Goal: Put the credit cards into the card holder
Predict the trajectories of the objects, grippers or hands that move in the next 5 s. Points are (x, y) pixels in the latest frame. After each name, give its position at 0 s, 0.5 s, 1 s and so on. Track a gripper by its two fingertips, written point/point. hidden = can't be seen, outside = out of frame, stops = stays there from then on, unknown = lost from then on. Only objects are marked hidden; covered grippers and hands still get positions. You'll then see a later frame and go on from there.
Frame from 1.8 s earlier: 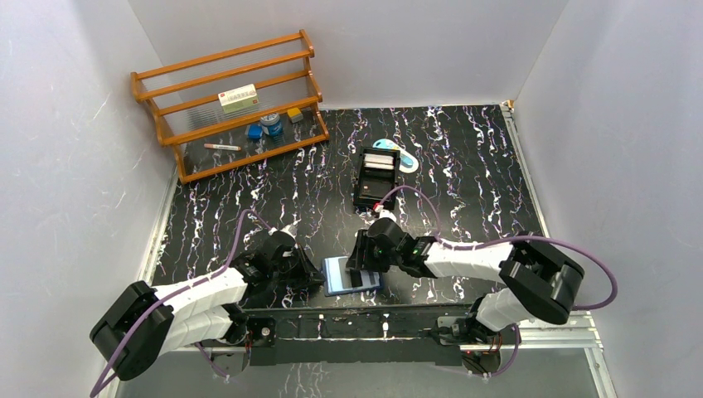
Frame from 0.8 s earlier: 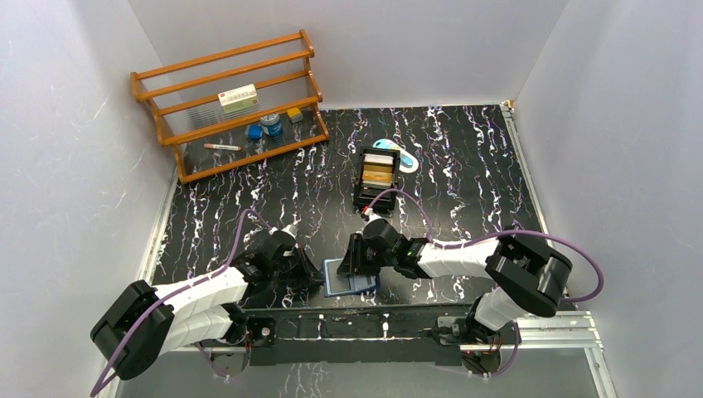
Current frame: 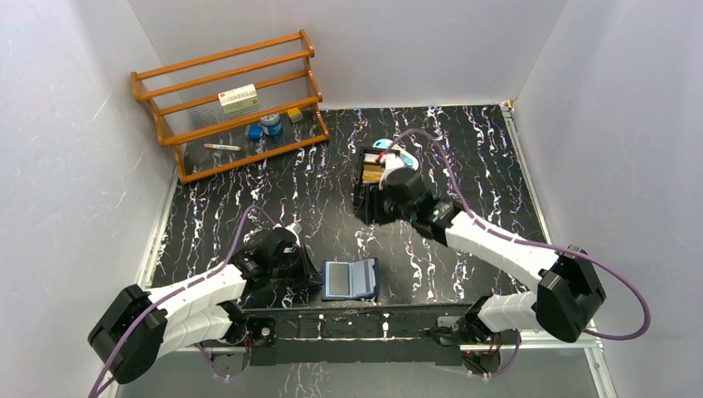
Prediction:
robot's right gripper: (356, 214)/(369, 211) (373, 171)/(382, 161) (379, 170)/(385, 158) (376, 163)/(380, 152) (375, 168)/(379, 157) (377, 164)/(379, 157) (377, 162)/(379, 157) (378, 161)/(379, 158) (378, 160)/(378, 158) (376, 157)/(376, 157) (376, 155)/(376, 155)

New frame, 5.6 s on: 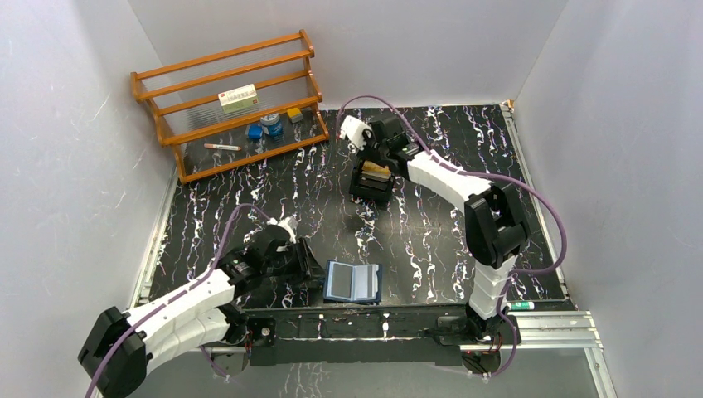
orange credit card: (376, 169) (362, 186) (350, 201) (347, 210) (343, 218) (333, 256) (342, 277) (346, 280) stops
robot's left gripper: (317, 275)/(325, 272) (320, 241)/(332, 236) (328, 213)/(341, 208) (337, 203)/(344, 201) (341, 210)/(342, 209) (332, 251)/(333, 251) (343, 271)/(343, 270) (345, 273)/(345, 272) (347, 274)/(348, 273) stops
robot's right gripper: (376, 151)/(376, 151) (368, 157)/(368, 157) (357, 199)/(357, 199) (356, 204)/(356, 204) (361, 219)/(366, 221) (357, 262)/(358, 262) (368, 271)/(368, 271) (372, 276)/(372, 276) stops

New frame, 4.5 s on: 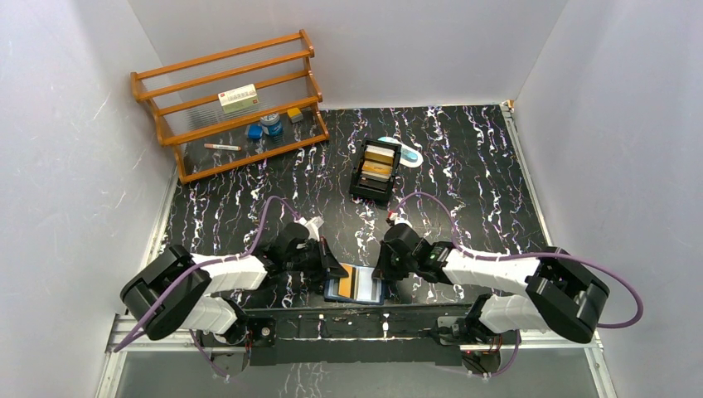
robot's right gripper: (373, 275)/(373, 275) (376, 276)/(376, 276) (375, 276)/(375, 276) (376, 275)/(376, 275) (376, 275)/(376, 275) (375, 275)/(375, 275) (382, 280)/(387, 281) (384, 282)/(386, 282) (384, 281)/(385, 282) (379, 278)/(380, 279) (376, 276)/(376, 276)

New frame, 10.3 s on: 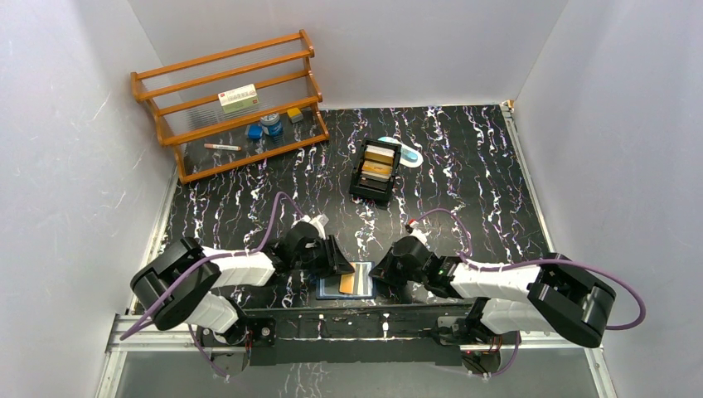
blue card holder: (346, 280) (335, 283) (326, 285) (322, 286) (322, 287) (318, 286) (315, 286) (316, 286) (317, 286) (319, 285) (326, 284)
orange credit card: (349, 278) (336, 280) (327, 283) (323, 285) (323, 285) (320, 284) (317, 284) (318, 284) (321, 284) (324, 284) (337, 281)
black credit card: (332, 280) (320, 283) (312, 286) (308, 287) (308, 288) (304, 287) (301, 287) (301, 287) (303, 287) (304, 286) (313, 284)
robot's left gripper: (347, 272)/(353, 270) (333, 272)/(346, 268) (325, 276)/(340, 272) (319, 278)/(335, 273) (319, 278)/(334, 273) (312, 277)/(329, 270) (305, 275)/(320, 270) (314, 280)/(329, 274) (308, 281)/(324, 274) (318, 281)/(333, 273) (331, 277)/(345, 269)
robot's right gripper: (371, 272)/(372, 273) (370, 278)/(375, 280) (367, 283)/(370, 284) (356, 279)/(360, 280) (336, 273)/(339, 274) (340, 277)/(341, 278) (340, 277)/(341, 277) (340, 277)/(341, 277) (341, 276)/(342, 277) (343, 276)/(344, 276) (350, 275)/(353, 275)

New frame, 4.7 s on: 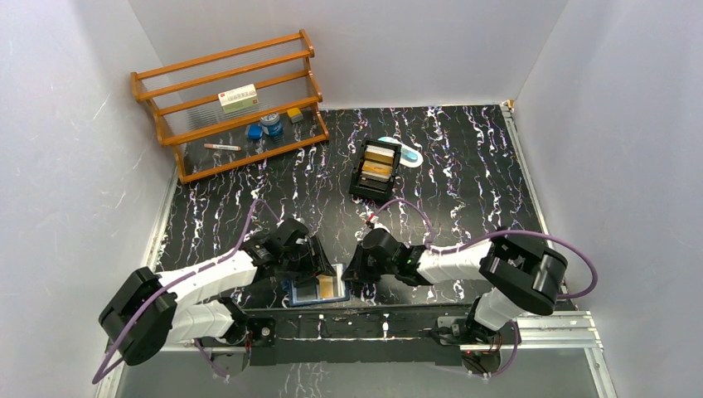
blue card holder: (320, 285) (330, 283) (340, 276) (340, 276) (345, 278) (350, 277) (352, 276) (353, 276) (348, 267) stops
orange credit card: (328, 283) (342, 281) (352, 275) (353, 276) (357, 276) (360, 276) (361, 276) (361, 276) (356, 266) stops
black credit card: (306, 286) (318, 283) (328, 277) (328, 276) (334, 278) (339, 277) (341, 274) (342, 274) (337, 264) stops
robot's left gripper: (319, 281)/(335, 273) (333, 276)/(348, 268) (345, 266)/(359, 259) (311, 261)/(326, 254) (315, 273)/(327, 267) (330, 265)/(332, 263) (333, 263)/(334, 262) (331, 263)/(332, 263) (329, 257)/(330, 257) stops
robot's right gripper: (343, 276)/(344, 276) (352, 274)/(354, 275) (373, 263)/(378, 265) (348, 265)/(352, 266) (346, 270)/(349, 271) (347, 271)/(349, 271) (347, 271)/(349, 271) (348, 270)/(352, 271) (357, 265)/(362, 265) stops

